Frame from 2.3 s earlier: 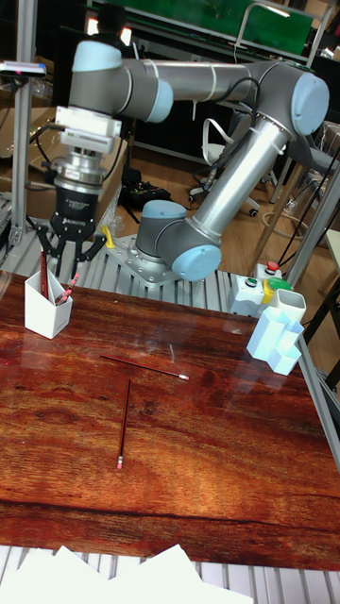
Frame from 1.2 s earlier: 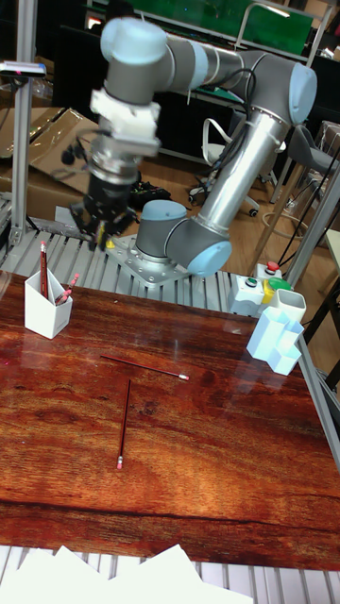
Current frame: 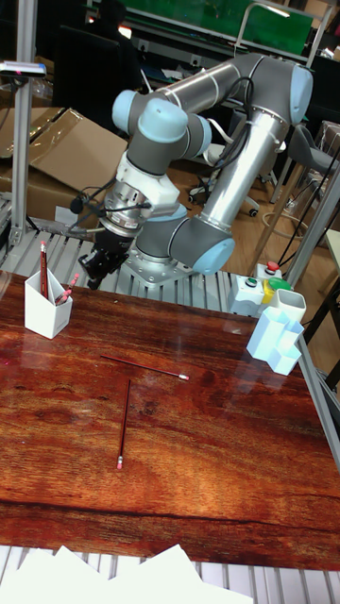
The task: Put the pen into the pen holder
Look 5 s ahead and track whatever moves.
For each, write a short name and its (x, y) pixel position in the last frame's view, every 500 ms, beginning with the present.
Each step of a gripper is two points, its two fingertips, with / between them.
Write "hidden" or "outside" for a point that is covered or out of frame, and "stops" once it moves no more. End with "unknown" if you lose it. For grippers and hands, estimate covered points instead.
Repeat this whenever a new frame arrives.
black two-finger gripper: (91, 287)/(95, 289) (92, 285)/(95, 287) (101, 292)/(104, 294) (117, 304)/(119, 307) (132, 317)/(133, 320) (142, 328)/(144, 331) (154, 343)/(155, 347) (159, 354)/(158, 360) (151, 357)/(149, 365) (138, 348)/(134, 356) (133, 343)/(129, 351)

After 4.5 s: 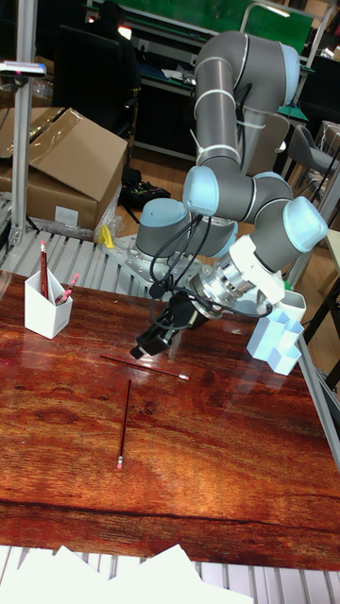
black two-finger gripper: (138, 348)/(134, 356) (133, 343)/(129, 351) (139, 347)/(135, 355) (148, 353)/(143, 360) (155, 358)/(150, 365) (155, 360)/(151, 368) (156, 363)/(153, 370) (156, 365)/(153, 372) (156, 366)/(153, 372) (157, 365)/(154, 369) (157, 364)/(156, 367)

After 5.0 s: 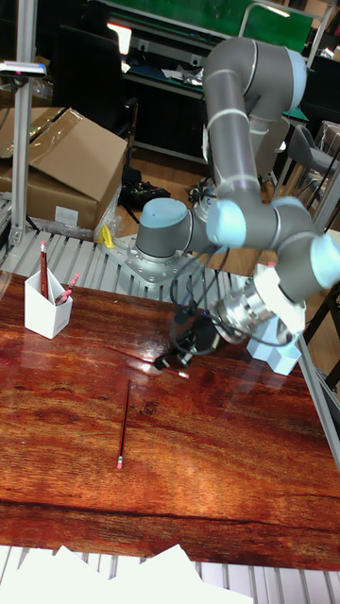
red pencil with pink eraser: (147, 362) (152, 345) (156, 329) (159, 317) (158, 307) (157, 297) (152, 285) (142, 269) (132, 254) (116, 243) (92, 241)
black two-finger gripper: (157, 364)/(156, 367) (158, 347)/(159, 349) (160, 330)/(162, 332) (161, 318)/(164, 320) (160, 307)/(163, 309) (159, 297)/(162, 299) (155, 285)/(158, 286) (145, 268)/(149, 270) (135, 252)/(139, 253) (119, 241)/(124, 242) (94, 237)/(100, 238)

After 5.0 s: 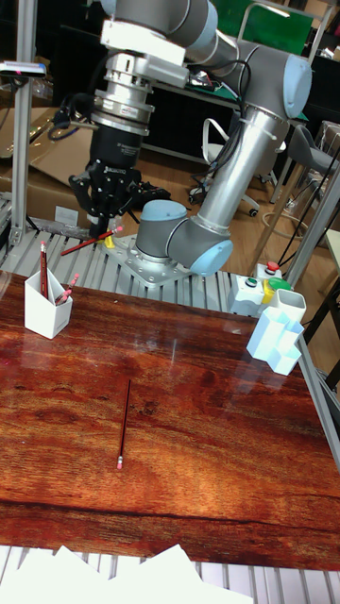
red pencil with pink eraser: (92, 241) (88, 236) (84, 243) (79, 253) (75, 262) (73, 266) (70, 272) (68, 275) (68, 278) (64, 286) (58, 297)
black two-finger gripper: (94, 237)/(100, 238) (89, 232)/(96, 233) (84, 239)/(91, 240) (79, 247)/(86, 249) (74, 256)/(81, 257) (72, 260)/(78, 261) (69, 265)/(76, 266) (67, 268)/(74, 269) (67, 271)/(74, 272) (64, 272)/(73, 273) (60, 271)/(72, 272)

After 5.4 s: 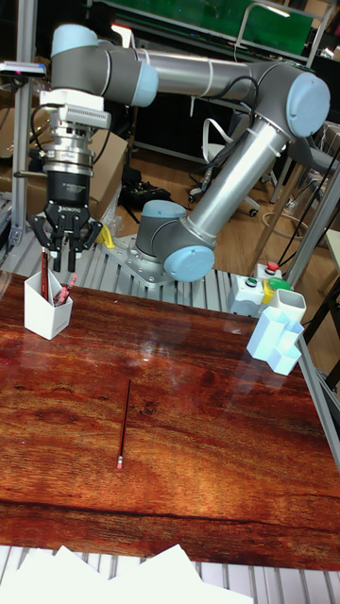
black two-finger gripper: (57, 271)/(71, 272) (66, 254)/(79, 254) (73, 239)/(84, 240) (82, 233)/(92, 235) (90, 228)/(99, 229) (106, 233)/(116, 235) (127, 252)/(141, 254) (139, 269)/(155, 272) (150, 287)/(169, 290) (154, 310)/(175, 313) (147, 342)/(171, 344)

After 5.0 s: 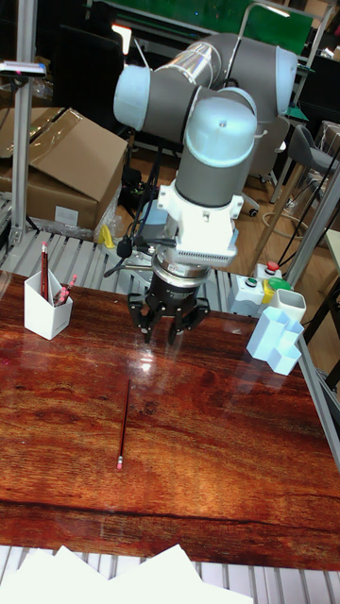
black two-finger gripper: (147, 342)/(171, 344) (134, 362)/(157, 365) (121, 382)/(142, 385) (113, 394)/(133, 398) (115, 395)/(133, 399) (116, 395)/(134, 399) (117, 400)/(134, 404) (117, 413)/(134, 416) (117, 425)/(134, 429) stops

